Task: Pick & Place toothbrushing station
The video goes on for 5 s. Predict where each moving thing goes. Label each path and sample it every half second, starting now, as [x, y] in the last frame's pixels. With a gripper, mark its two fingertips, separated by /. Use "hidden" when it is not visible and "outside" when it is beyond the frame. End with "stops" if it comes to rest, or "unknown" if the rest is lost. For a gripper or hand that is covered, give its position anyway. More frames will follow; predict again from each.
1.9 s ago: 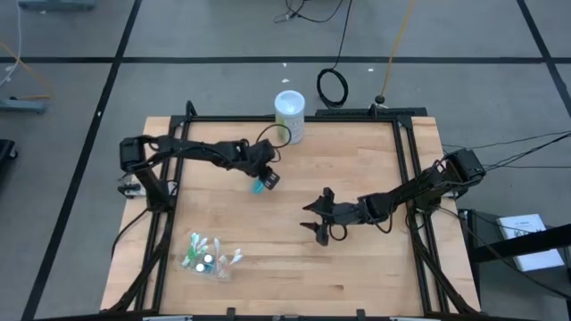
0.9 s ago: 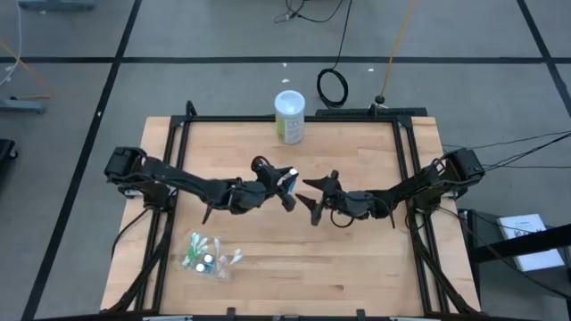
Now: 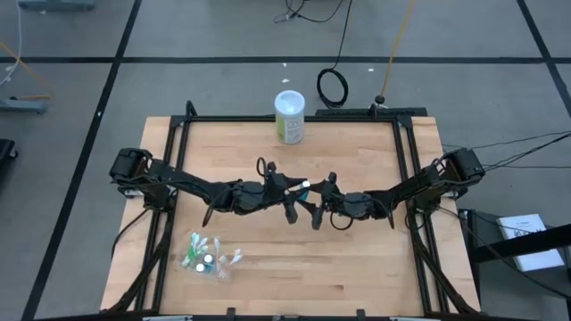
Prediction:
small teal mouthwash bottle with white cap: [303, 192] [304, 193] [302, 209] [302, 220] [302, 223] [302, 223] [302, 223] [302, 222] [288, 221] [243, 227] [197, 252]
robot's left gripper: [307, 181]/[310, 186] [307, 182]/[310, 189] [294, 195]/[297, 211] [293, 214]/[291, 230] [305, 204]/[301, 222] [304, 216]/[300, 229] [305, 214]/[302, 224] [303, 216]/[301, 222] [293, 209]/[291, 215] [242, 219]/[241, 225] [192, 244]/[193, 251]
robot's right gripper: [296, 197]/[302, 185] [298, 197]/[300, 192] [295, 214]/[296, 208] [297, 227]/[297, 221] [299, 232]/[298, 227] [299, 232]/[298, 226] [300, 232]/[299, 227] [300, 232]/[299, 227] [299, 234]/[298, 226] [302, 240]/[300, 226] [302, 240]/[300, 226]

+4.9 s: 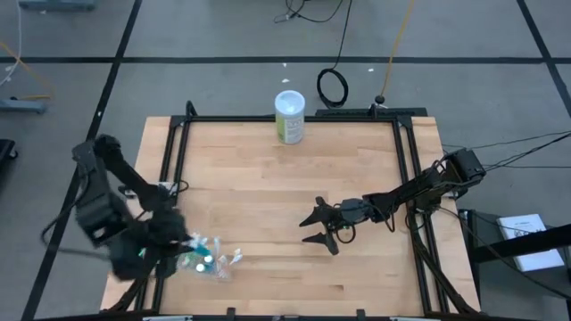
small teal mouthwash bottle with white cap: [199, 248] [191, 262] [194, 259] [198, 260] [199, 263] stops
robot's left gripper: [198, 240]/[198, 247] [184, 256]/[187, 262] [186, 250]/[189, 255] [190, 250]/[194, 255] [193, 252]/[198, 257] [191, 254]/[197, 261] [204, 231]/[205, 242] [212, 182]/[216, 192] [227, 181]/[228, 191] [216, 174]/[217, 183] [217, 172]/[218, 181]
robot's right gripper: [302, 240]/[300, 226] [302, 240]/[300, 226] [302, 240]/[300, 226] [302, 240]/[300, 226] [302, 240]/[300, 226] [302, 240]/[300, 226] [303, 241]/[300, 228] [350, 252]/[335, 240] [354, 224]/[346, 210] [360, 217]/[353, 203] [371, 213]/[365, 198]

